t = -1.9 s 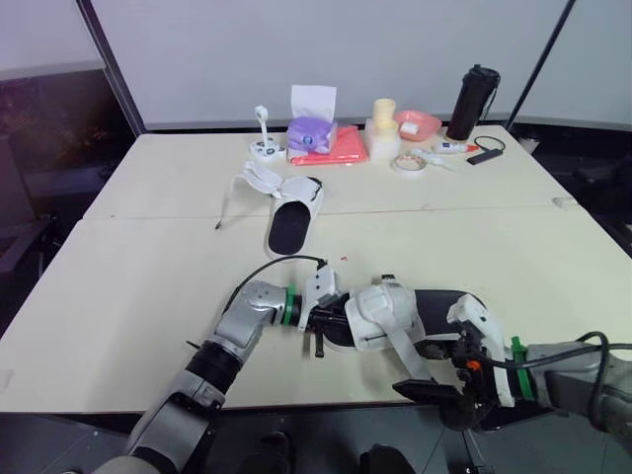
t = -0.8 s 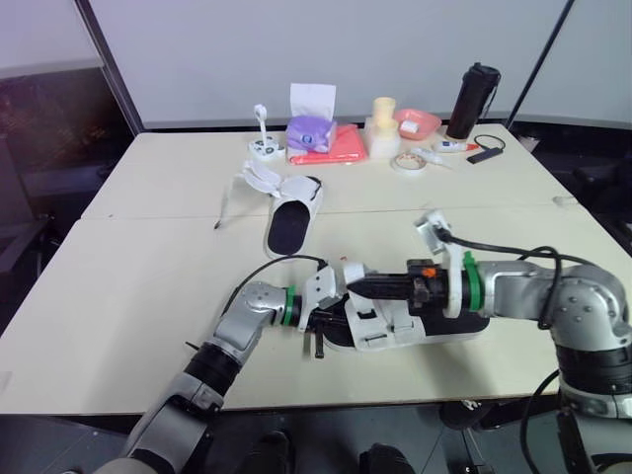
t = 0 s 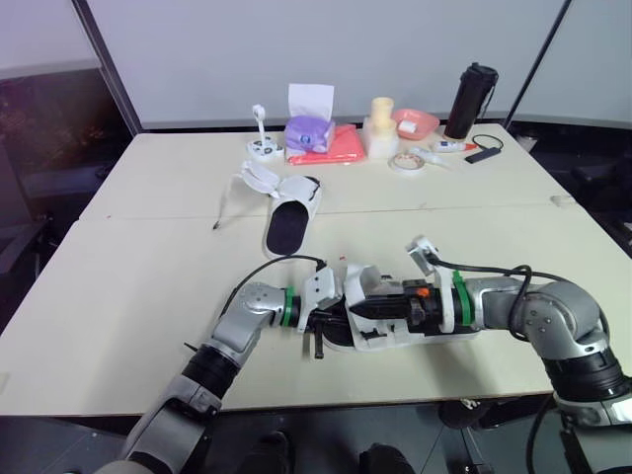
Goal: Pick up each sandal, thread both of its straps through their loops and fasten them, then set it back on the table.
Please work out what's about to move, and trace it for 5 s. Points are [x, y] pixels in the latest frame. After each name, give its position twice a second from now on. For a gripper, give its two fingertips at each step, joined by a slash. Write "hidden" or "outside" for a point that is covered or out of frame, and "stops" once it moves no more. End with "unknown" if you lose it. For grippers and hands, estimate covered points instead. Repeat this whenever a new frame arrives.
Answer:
right gripper: [349, 309]/[352, 305] [359, 307]/[362, 303] [353, 318]/[355, 314] [363, 333]/[366, 329] [369, 367]/[380, 318] [399, 355]/[410, 311] [380, 373]/[396, 335] [370, 378]/[388, 338] [365, 377]/[383, 338] [368, 360]/[377, 343] [379, 400]/[383, 394]

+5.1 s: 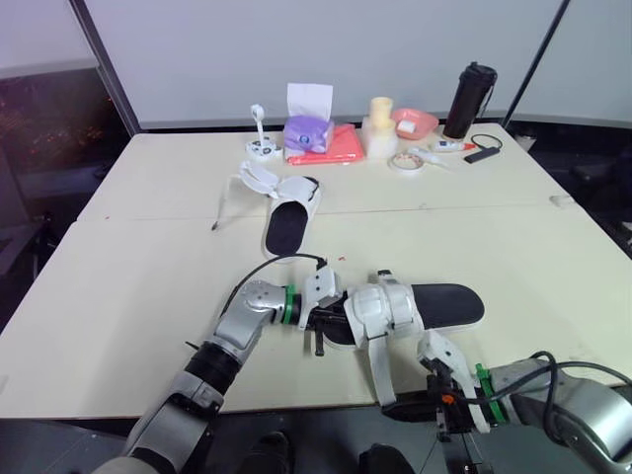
left gripper: [372, 319]/[371, 325] [374, 319]/[373, 325] [375, 317]/[374, 323] [373, 318]/[372, 324] [373, 319]/[372, 325] [369, 318]/[368, 324] [365, 319]/[364, 325] [361, 320]/[360, 326] stops
right gripper: [381, 412]/[385, 406] [385, 399]/[388, 392] [375, 331]/[378, 327] [360, 315]/[362, 305] [352, 305]/[354, 273] [346, 277]/[356, 256] [346, 282]/[350, 273] [344, 281]/[346, 277] [339, 272]/[341, 267] [339, 266]/[341, 261] [343, 267]/[344, 258]

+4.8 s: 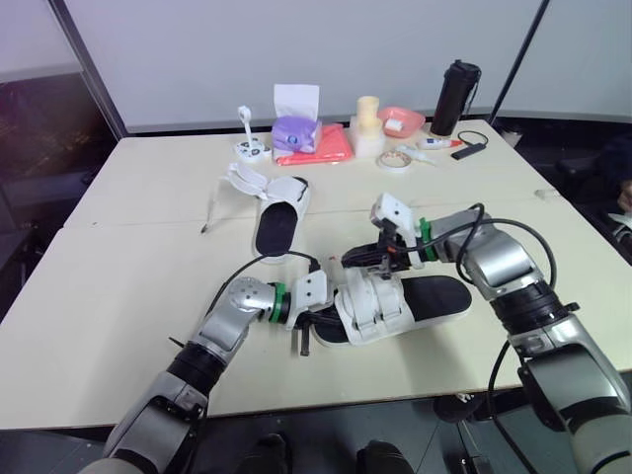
white sandal with black insole: [390, 308] [391, 309] [391, 310] [391, 310] [391, 310] [389, 313] [392, 308] [408, 286] [424, 263] [434, 250] [435, 252]
left gripper: [358, 321]/[357, 327] [358, 322]/[357, 327] [358, 322]/[357, 328] [344, 317]/[343, 322] [330, 312]/[328, 316] [323, 308]/[322, 312] [322, 306]/[321, 310] [322, 304]/[321, 307] [322, 302]/[321, 305] stops
right gripper: [342, 264]/[343, 259] [345, 273]/[346, 257] [353, 264]/[357, 243] [391, 279]/[395, 256] [401, 294]/[403, 274] [366, 298]/[365, 287] [359, 296]/[356, 289] [384, 270]/[383, 264] [408, 244]/[410, 238] [421, 232]/[429, 223] [419, 248]/[434, 228]

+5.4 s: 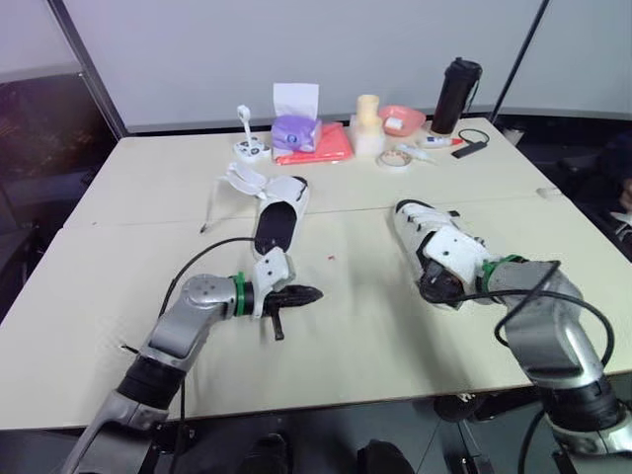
white sandal with black insole: [278, 212] [278, 212] [276, 211] [276, 211] [278, 210] [284, 211] [284, 211] [283, 211] [279, 212] [272, 212] [262, 210]
left gripper: [323, 292]/[322, 296] [272, 211]/[299, 233] [253, 185]/[287, 196] [265, 183]/[288, 197] [282, 191]/[288, 195] [288, 195]/[294, 197] [283, 198]/[297, 204] [274, 184]/[298, 200] [264, 180]/[287, 196] [257, 184]/[274, 194] [256, 192]/[262, 194]
right gripper: [419, 285]/[433, 254] [353, 282]/[380, 252] [339, 290]/[366, 264] [343, 290]/[372, 265] [344, 291]/[374, 266] [345, 291]/[375, 266] [345, 293]/[374, 266] [346, 293]/[375, 267] stops

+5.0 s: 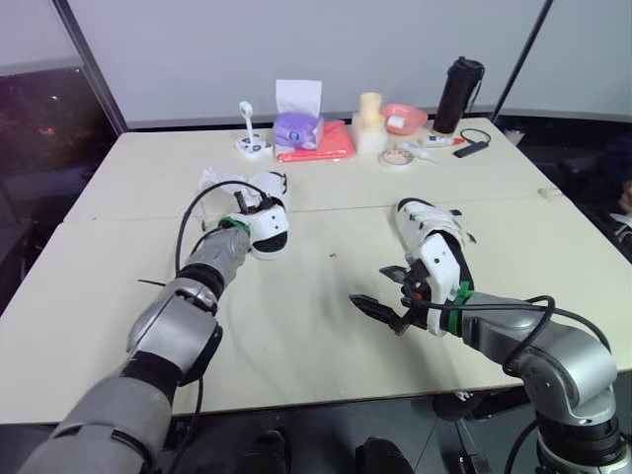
white sandal with black insole: [262, 210] [272, 215] [282, 231] [282, 241] [282, 241] [274, 237] [274, 237] [297, 260] [314, 307] stops
left gripper: [256, 192]/[262, 194] [255, 198]/[261, 200] [261, 216]/[268, 219] [260, 216]/[275, 223] [275, 197]/[295, 204] [269, 196]/[284, 201] [273, 201]/[279, 204] [306, 231]/[309, 234] [350, 296]/[348, 300] [360, 288]/[341, 298] [299, 241]/[287, 285]
right gripper: [349, 296]/[379, 270] [347, 298]/[377, 271] [344, 300]/[373, 273] [341, 298]/[370, 271] [340, 295]/[368, 268] [340, 297]/[369, 269] [344, 295]/[373, 267] [363, 281]/[394, 254] [400, 255]/[434, 228] [396, 257]/[431, 230] [385, 265]/[417, 236]

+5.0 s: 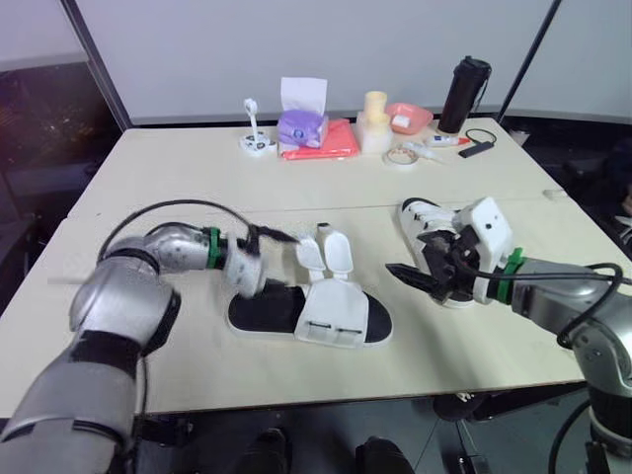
white sandal with black insole: [438, 250] [424, 247] [424, 247] [423, 247] [422, 246] [421, 246] [421, 246] [423, 247] stops
white sandal with black insole: [312, 305] [299, 305] [299, 305] [299, 305] [298, 305] [297, 305] [297, 305] [300, 305] [302, 307] stops
left gripper: [299, 241]/[287, 285] [287, 287]/[283, 295] [281, 257]/[279, 265] [285, 238]/[283, 248] [296, 226]/[291, 241] [307, 214]/[300, 234] [309, 204]/[300, 227] [317, 212]/[311, 225] [329, 260]/[326, 264] [329, 319]/[325, 349] [317, 317]/[310, 386]
right gripper: [385, 265]/[417, 236] [376, 271]/[406, 243] [365, 298]/[376, 287] [354, 311]/[357, 306] [342, 313]/[346, 308] [331, 316]/[334, 310] stops

